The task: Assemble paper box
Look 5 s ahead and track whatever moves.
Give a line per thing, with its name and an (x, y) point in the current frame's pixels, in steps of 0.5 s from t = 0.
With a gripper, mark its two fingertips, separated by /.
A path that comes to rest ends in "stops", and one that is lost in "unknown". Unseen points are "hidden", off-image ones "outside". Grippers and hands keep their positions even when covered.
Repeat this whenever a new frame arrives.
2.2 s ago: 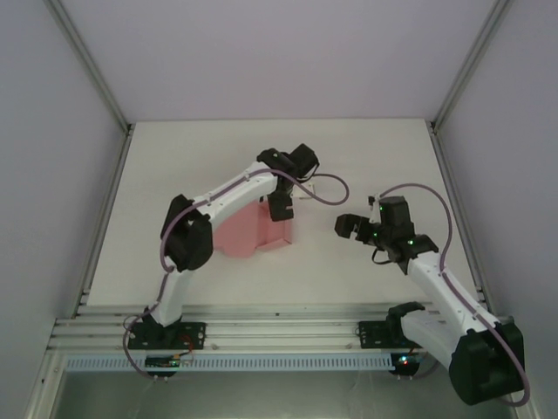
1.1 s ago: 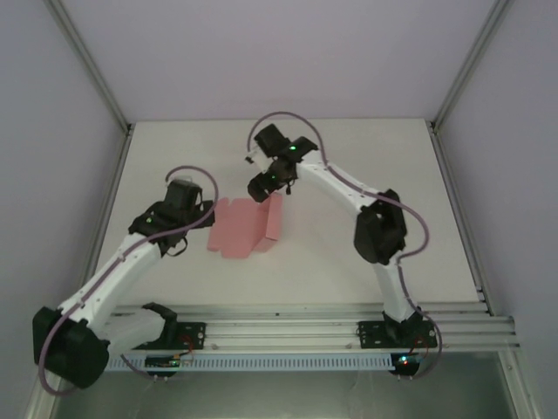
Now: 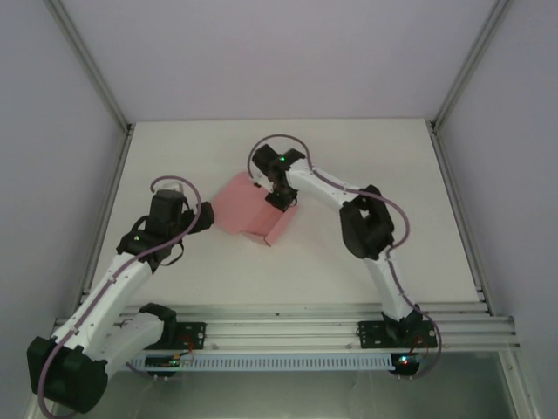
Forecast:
pink paper box: (254, 210) (280, 186) (282, 200) (278, 202) (280, 200) (279, 212) (278, 215) (275, 213) (280, 202) (283, 204) (283, 208)
robot's left gripper: (175, 214)/(206, 206) (198, 207)/(226, 201) (228, 192)/(249, 191) (245, 189)/(257, 191) (252, 186)/(252, 186) (254, 194)/(254, 194) (254, 194)/(254, 194) (252, 194)/(252, 194) (258, 187)/(258, 187) (261, 189)/(262, 190) (264, 202)/(266, 203)
robot's right gripper: (285, 200)/(286, 199) (309, 204)/(311, 203) (308, 221)/(309, 220) (303, 221)/(304, 221) (302, 222)/(305, 222) (307, 202)/(330, 201) (306, 198)/(315, 196) (306, 200)/(306, 200) (307, 180)/(308, 180) (307, 188)/(307, 188) (306, 195)/(307, 195)

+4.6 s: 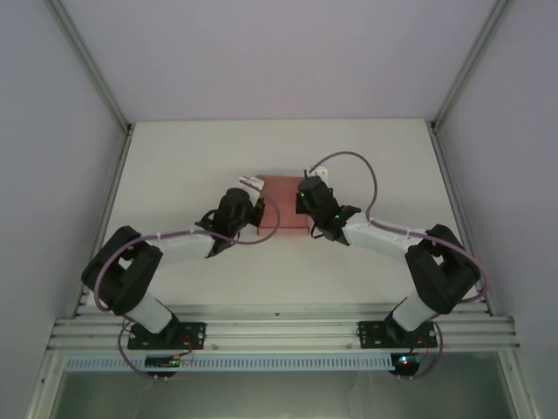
pink paper box: (283, 205) (283, 209) (284, 217) (283, 230) (279, 242) (276, 252) (276, 260) (278, 260) (283, 256) stops
robot's left gripper: (262, 194)/(263, 195) (264, 202)/(266, 203) (263, 208)/(265, 209) (252, 216)/(271, 225) (231, 220)/(258, 228) (221, 234)/(243, 219) (243, 256)/(256, 242) (249, 259)/(257, 252) (254, 254)/(259, 250) (257, 246)/(260, 244) (256, 244)/(258, 242)
robot's right gripper: (307, 189)/(308, 189) (307, 195)/(307, 195) (308, 203)/(308, 203) (306, 218)/(307, 218) (304, 224)/(305, 224) (302, 232)/(303, 232) (300, 242)/(302, 241) (303, 257)/(310, 253) (320, 259)/(342, 251) (319, 250)/(342, 251) (300, 250)/(317, 256)

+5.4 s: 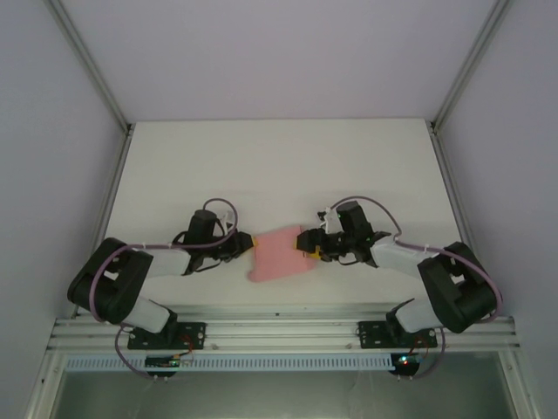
pink paper box: (281, 253) (283, 246) (296, 232) (300, 232) (297, 235) (290, 236) (281, 239) stops
robot's left gripper: (256, 243)/(257, 242) (242, 231)/(261, 224) (270, 213)/(290, 241) (280, 220)/(290, 252) (284, 225)/(288, 243) (272, 230)/(276, 245) (267, 234)/(270, 246) stops
robot's right gripper: (294, 245)/(303, 250) (300, 236)/(306, 242) (316, 220)/(320, 230) (315, 224)/(320, 235) (313, 224)/(319, 238) (333, 196)/(349, 215) (308, 213)/(325, 202) (298, 228)/(311, 213) (303, 221)/(304, 219) (303, 222)/(304, 222) (298, 219)/(298, 219)

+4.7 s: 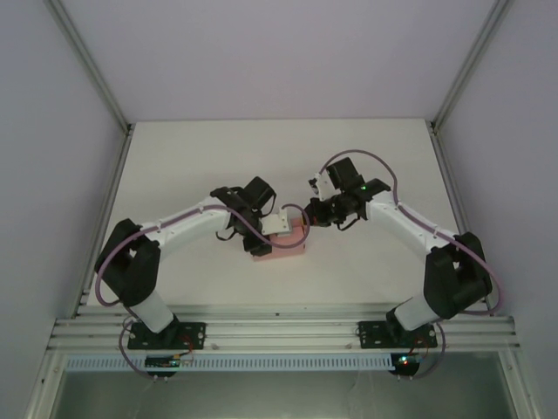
pink paper box: (278, 239) (277, 239) (275, 239) (275, 242) (275, 242) (275, 241) (275, 241) (275, 247) (277, 259) (282, 264) (285, 247)
robot's left gripper: (268, 236)/(271, 248) (265, 236)/(268, 247) (266, 235)/(269, 248) (266, 231)/(270, 248) (259, 212)/(274, 239) (246, 231)/(249, 233) (250, 232)/(250, 232) (251, 231)/(251, 231) (251, 250)/(251, 250) (253, 251)/(257, 251) (257, 233)/(263, 234)
robot's right gripper: (302, 221)/(302, 221) (296, 218)/(296, 218) (298, 222)/(299, 222) (299, 225)/(299, 224) (301, 224)/(302, 224) (300, 222)/(300, 222) (300, 225)/(301, 225) (300, 225)/(301, 225) (300, 241)/(300, 241) (301, 238)/(302, 238) (304, 219)/(305, 219)

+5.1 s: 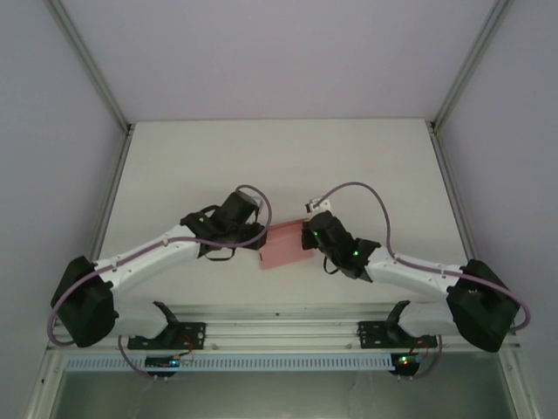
pink paper box: (285, 244) (287, 254) (289, 264) (293, 267) stops
robot's left gripper: (258, 233)/(266, 235) (257, 241)/(277, 245) (247, 255)/(273, 248) (268, 265)/(286, 261) (276, 266)/(290, 265) (278, 266)/(290, 265) (280, 263)/(292, 265) (284, 262)/(290, 264) (285, 258)/(292, 262) (285, 257)/(292, 262) (282, 253)/(290, 260)
robot's right gripper: (306, 221)/(307, 221) (310, 236)/(311, 236) (312, 243)/(312, 243) (319, 248)/(319, 248) (319, 256)/(339, 248) (322, 263)/(344, 259) (315, 245)/(327, 246) (318, 244)/(321, 244) (307, 233)/(325, 220) (308, 269)/(306, 237) (306, 268)/(304, 258)

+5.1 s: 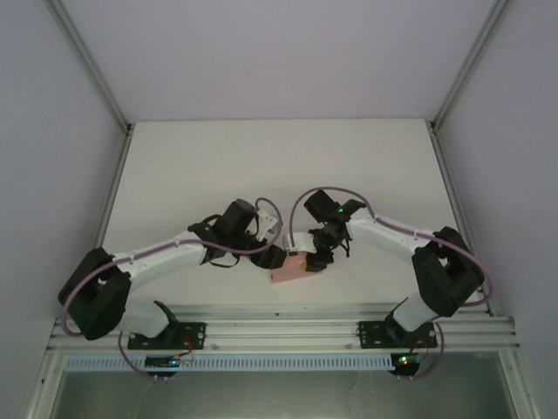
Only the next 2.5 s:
pink paper box: (296, 264) (294, 217) (281, 210) stops
robot's left gripper: (276, 250)/(288, 258) (210, 221)/(241, 220) (187, 231)/(219, 223) (188, 232)/(219, 224) (155, 219)/(186, 209) (148, 219)/(179, 211)
robot's right gripper: (306, 267)/(304, 257) (304, 219)/(306, 208) (287, 209)/(288, 198) (288, 241)/(287, 210) (346, 195)/(373, 182) (360, 205)/(388, 202)

